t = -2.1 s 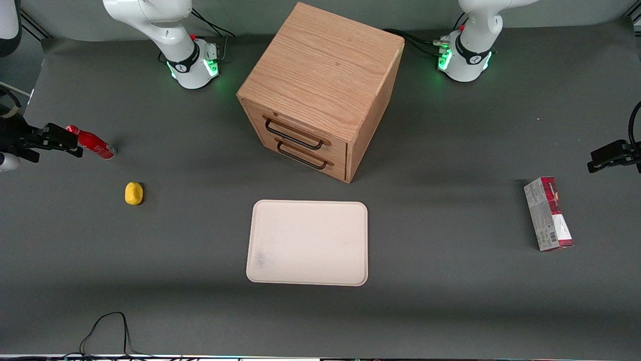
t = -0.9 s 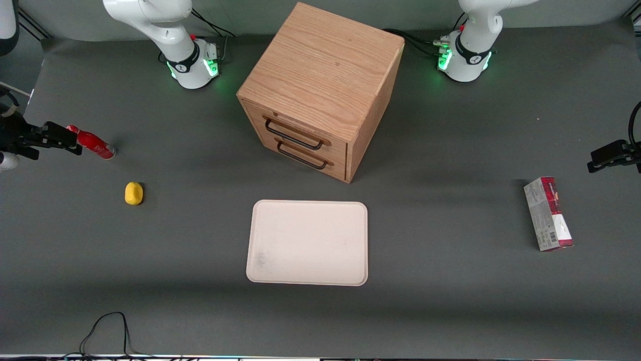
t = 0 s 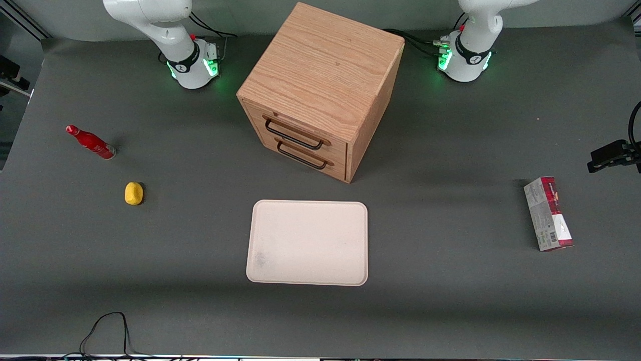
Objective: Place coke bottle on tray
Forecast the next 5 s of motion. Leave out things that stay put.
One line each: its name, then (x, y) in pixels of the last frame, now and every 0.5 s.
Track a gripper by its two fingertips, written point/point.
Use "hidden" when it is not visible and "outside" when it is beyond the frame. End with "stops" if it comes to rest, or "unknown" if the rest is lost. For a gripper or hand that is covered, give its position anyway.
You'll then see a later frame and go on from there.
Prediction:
gripper: outside/(28, 88) outside/(17, 73) outside/(14, 80) (23, 120)/(53, 115) (47, 130)/(74, 125) (57, 133)/(83, 128) (59, 135)/(85, 131) (65, 141)/(91, 136) (64, 139)/(90, 134) (72, 139)/(87, 136) (75, 138)/(84, 136)

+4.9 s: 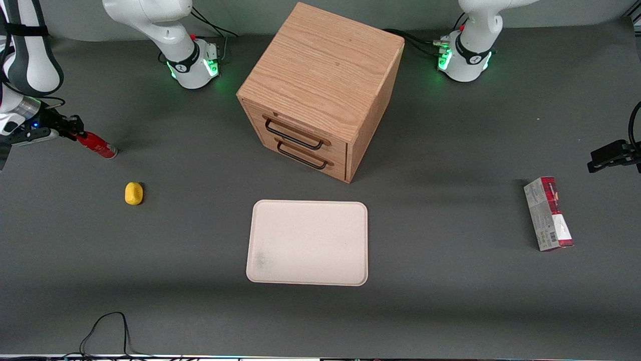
red coke bottle: (94, 143) (64, 142) (14, 127) (29, 147) (61, 167) (153, 181) (208, 187) (237, 214) (255, 243) (260, 250) (260, 252)
gripper: (76, 138)/(85, 136) (44, 137)/(54, 134) outside outside (30, 169)/(46, 160) (144, 192)/(158, 183) (200, 180)/(212, 170) (224, 214)/(235, 205) (242, 244)/(251, 236) (249, 250)/(258, 243) (251, 253)/(260, 245)

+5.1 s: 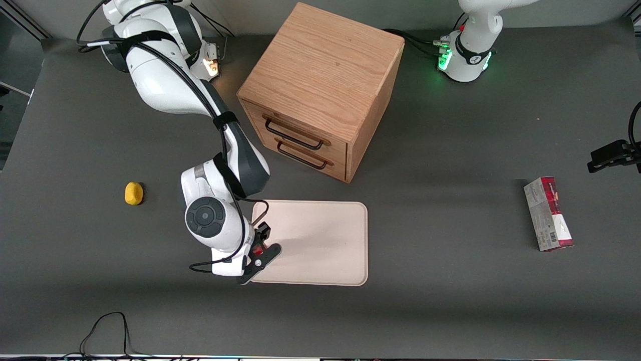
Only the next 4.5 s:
gripper: (250, 254)/(261, 244) (242, 260)/(267, 239) (221, 238)/(250, 215) (183, 190)/(217, 163) (107, 163)/(147, 141) (55, 141)/(95, 127) (35, 140)/(74, 130) (35, 151)/(74, 142) stops

